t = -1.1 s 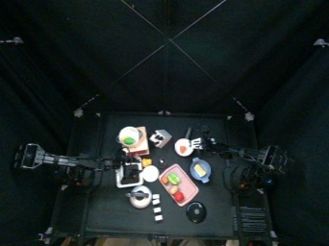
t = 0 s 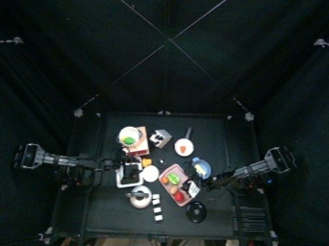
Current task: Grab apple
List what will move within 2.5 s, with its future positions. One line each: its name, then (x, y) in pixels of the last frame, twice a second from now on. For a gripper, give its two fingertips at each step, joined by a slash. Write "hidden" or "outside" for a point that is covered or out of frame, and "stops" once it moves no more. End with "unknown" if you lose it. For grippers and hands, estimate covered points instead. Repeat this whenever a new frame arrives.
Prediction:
right gripper: (185, 185)/(188, 192) (194, 189)/(185, 206) (190, 194)/(181, 211) (186, 194)/(177, 211) (184, 192)/(176, 209) (183, 192)/(176, 209)

